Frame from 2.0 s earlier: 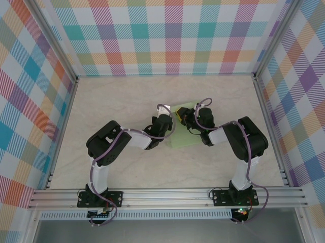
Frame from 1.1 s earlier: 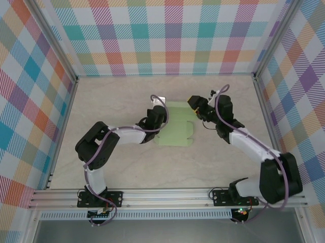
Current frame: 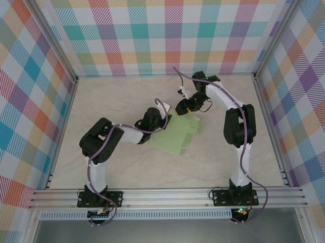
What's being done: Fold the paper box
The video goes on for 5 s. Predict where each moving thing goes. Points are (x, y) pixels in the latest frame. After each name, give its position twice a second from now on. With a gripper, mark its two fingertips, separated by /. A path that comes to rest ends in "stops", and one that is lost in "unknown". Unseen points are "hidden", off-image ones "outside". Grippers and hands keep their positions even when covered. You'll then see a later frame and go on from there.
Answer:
light green paper box: (176, 132) (174, 133) (172, 133) (171, 133) (170, 132) (170, 131) (169, 130) (168, 129) (167, 130) (165, 134) (164, 137)
robot's left gripper: (164, 111)/(169, 114) (155, 114)/(163, 118) (151, 114)/(159, 118) (150, 114)/(158, 120) (152, 115)/(159, 121) (155, 113)/(158, 116) (155, 115)/(159, 118) (159, 112)/(160, 113) (165, 109)/(165, 110) (162, 118)/(163, 119) (163, 119)/(164, 120)
robot's right gripper: (177, 115)/(183, 113) (175, 116)/(181, 114) (173, 117)/(178, 115) (172, 118)/(177, 116) (172, 118)/(177, 116) (172, 117)/(177, 115) (172, 117)/(177, 115) (177, 114)/(183, 112) (183, 116)/(189, 115) (178, 121)/(185, 121) (173, 126)/(179, 124)

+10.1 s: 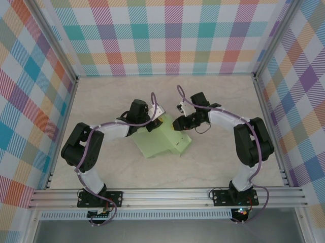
light green paper box: (162, 136) (162, 133) (162, 133) (162, 134) (160, 134) (160, 131) (160, 130) (164, 132) (171, 135) stops
robot's left gripper: (159, 116)/(161, 120) (162, 117)/(162, 117) (163, 118)/(163, 118) (162, 118)/(163, 119) (161, 115)/(165, 119) (149, 97)/(156, 103) (112, 105)/(131, 106) (122, 106)/(140, 112) (132, 107)/(148, 113) (138, 100)/(154, 105) (156, 106)/(167, 115)
robot's right gripper: (173, 128)/(176, 128) (172, 125)/(176, 125) (172, 126)/(175, 126) (171, 127)/(175, 127) (170, 128)/(174, 128) (170, 126)/(174, 127) (171, 127)/(176, 128) (173, 127)/(177, 126) (180, 125)/(184, 121) (181, 120)/(190, 114) (209, 124)/(215, 128)

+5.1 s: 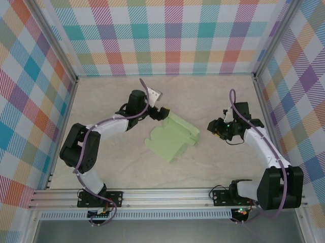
light green paper box: (174, 136) (174, 136) (173, 136) (173, 136) (173, 136) (172, 128) (172, 120) (174, 110) (174, 110) (174, 110) (171, 111)
robot's left gripper: (156, 101)/(168, 109) (154, 101)/(167, 105) (156, 110)/(167, 119) (161, 111)/(170, 121) (165, 118)/(168, 121) (164, 115)/(165, 116) (159, 105)/(160, 105) (157, 103)/(158, 103) (157, 105)/(158, 105) (157, 105)/(158, 105) (155, 107)/(156, 107)
robot's right gripper: (208, 129)/(212, 132) (198, 132)/(203, 134) (197, 134)/(201, 136) (196, 133)/(200, 135) (193, 131)/(199, 133) (191, 129)/(198, 132) (198, 116)/(206, 119) (197, 113)/(201, 114) (189, 105)/(194, 105) (185, 103)/(189, 102) (180, 110)/(185, 108)

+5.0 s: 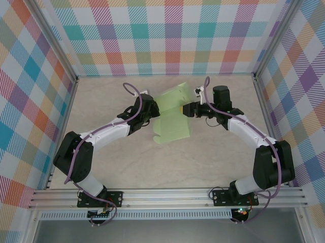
light green paper box: (172, 111) (166, 109) (166, 112) (167, 115) (166, 117) (168, 114) (173, 115) (180, 117) (186, 117) (180, 134) (180, 138)
robot's left gripper: (155, 107)/(156, 107) (150, 102)/(151, 102) (152, 105)/(152, 105) (155, 106)/(156, 106) (156, 106)/(157, 106) (156, 106)/(156, 106) (156, 108)/(157, 108) (156, 111)/(163, 110) (131, 101)/(148, 98) (147, 109)/(161, 110) (152, 114)/(166, 116)
robot's right gripper: (180, 109)/(185, 108) (186, 113)/(191, 110) (200, 97)/(206, 95) (192, 103)/(196, 100) (184, 108)/(187, 105) (181, 107)/(186, 104) (180, 106)/(186, 103) (184, 103)/(186, 102) (186, 103)/(186, 103) (168, 120)/(168, 119) (171, 123)/(171, 121)

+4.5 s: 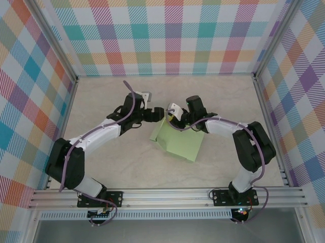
light green paper box: (179, 136) (180, 138) (182, 136) (180, 136) (178, 136) (178, 136) (178, 136) (178, 135) (178, 128) (178, 120) (175, 116)
robot's left gripper: (147, 110)/(162, 111) (152, 115)/(166, 116) (152, 120)/(166, 122) (152, 122)/(165, 124) (151, 124)/(164, 125) (144, 118)/(158, 117) (137, 128)/(152, 127) (137, 127)/(151, 126) (136, 124)/(151, 122) (141, 123)/(155, 124) (145, 120)/(157, 122)
robot's right gripper: (168, 121)/(168, 119) (171, 124)/(172, 122) (168, 125)/(170, 119) (175, 122)/(176, 115) (180, 131)/(181, 123) (177, 117)/(181, 111) (181, 124)/(185, 118) (182, 125)/(183, 124) (179, 117)/(179, 117) (176, 104)/(176, 103) (175, 98)/(176, 98)

